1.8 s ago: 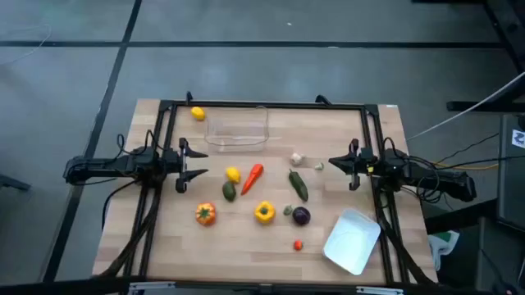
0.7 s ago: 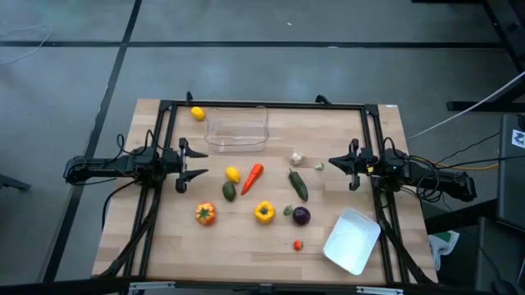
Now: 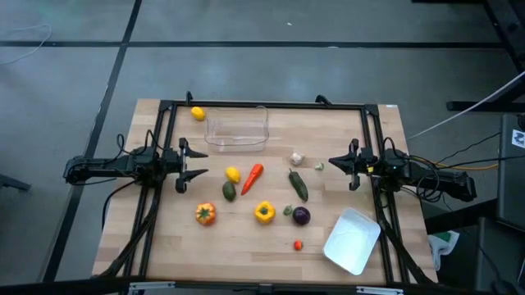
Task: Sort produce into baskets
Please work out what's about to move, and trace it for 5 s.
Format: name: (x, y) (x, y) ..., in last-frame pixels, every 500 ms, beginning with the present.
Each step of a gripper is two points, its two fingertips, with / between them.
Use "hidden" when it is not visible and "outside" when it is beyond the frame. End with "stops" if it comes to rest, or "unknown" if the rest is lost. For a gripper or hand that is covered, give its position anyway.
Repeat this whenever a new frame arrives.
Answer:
robot's right gripper: (329, 160)/(329, 160) (330, 157)/(330, 153) (334, 155)/(335, 146) (328, 155)/(330, 145) (322, 168)/(324, 158) (321, 170)/(322, 161) (321, 172)/(322, 163) (320, 170)/(320, 164) (319, 173)/(319, 168) (312, 174)/(312, 169) (320, 205)/(319, 201)

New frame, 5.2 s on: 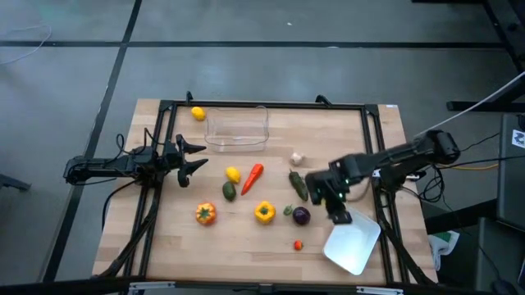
robot's right gripper: (331, 220)/(329, 215) (354, 238)/(351, 233) (358, 234)/(355, 228) (360, 235)/(356, 222) (360, 235)/(355, 222) (344, 224)/(342, 211) (308, 184)/(305, 171) (299, 161)/(297, 150) (299, 163)/(297, 153) stops

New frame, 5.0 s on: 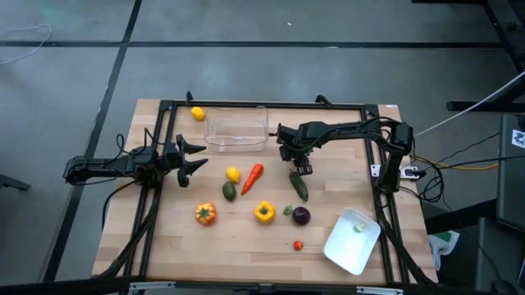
robot's left gripper: (206, 148)/(208, 160) (206, 148)/(208, 160) (206, 149)/(208, 160) (206, 149)/(208, 160) (206, 149)/(208, 160) (206, 149)/(208, 160) (207, 150)/(208, 161) (207, 148)/(207, 160) (226, 148)/(228, 159) (237, 142)/(241, 152) (240, 147)/(248, 149)
robot's right gripper: (298, 163)/(296, 156) (301, 167)/(299, 160) (313, 205)/(311, 198) (340, 229)/(337, 220) (353, 235)/(347, 225) (353, 236)/(346, 221) (350, 233)/(343, 218) (343, 222)/(338, 207) (326, 173)/(326, 158) (323, 145)/(324, 131) (320, 135)/(323, 122)

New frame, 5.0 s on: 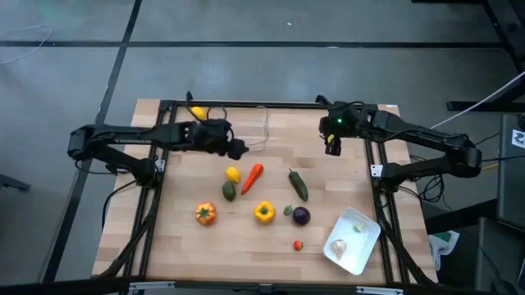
yellow lemon: (233, 175) (233, 175) (233, 175) (233, 175) (232, 176) (233, 178) (233, 179) (236, 166) (241, 144) (246, 122) (244, 121)
robot's left gripper: (240, 147)/(248, 149) (237, 171)/(246, 170) (225, 180)/(236, 176) (228, 179)/(238, 174) (227, 174)/(238, 169) (229, 178)/(240, 174) (229, 178)/(238, 176) (233, 177)/(242, 174) (252, 155)/(259, 151) (243, 117)/(250, 117) (242, 117)/(249, 122)

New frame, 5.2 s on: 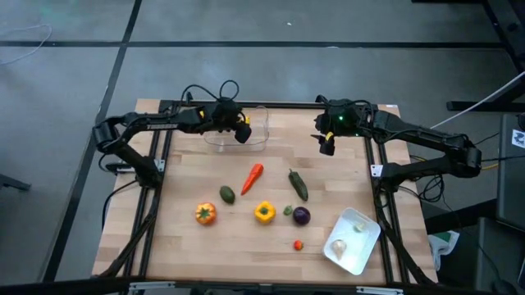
robot's left gripper: (242, 119)/(249, 125) (242, 120)/(249, 125) (242, 119)/(249, 125) (242, 118)/(248, 124) (240, 118)/(250, 129) (210, 144)/(222, 151) (192, 195)/(209, 195) (194, 216)/(212, 217) (194, 217)/(214, 218) stops

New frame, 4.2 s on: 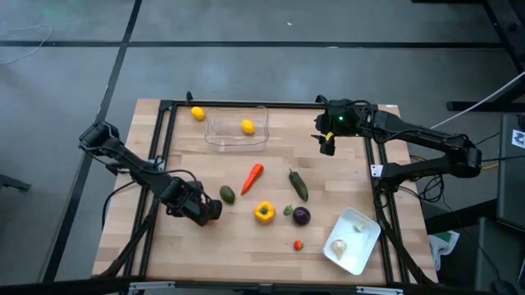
orange-red bell pepper: (206, 214) hidden hidden hidden (219, 197) (231, 162) (233, 137) (234, 125) (235, 127) (235, 131) (234, 133)
robot's left gripper: (193, 214)/(214, 215) (195, 213)/(215, 215) (196, 213)/(217, 214) (198, 213)/(217, 217) (212, 204)/(228, 208) (229, 154)/(243, 156) (230, 119)/(243, 123) (231, 124)/(244, 130) stops

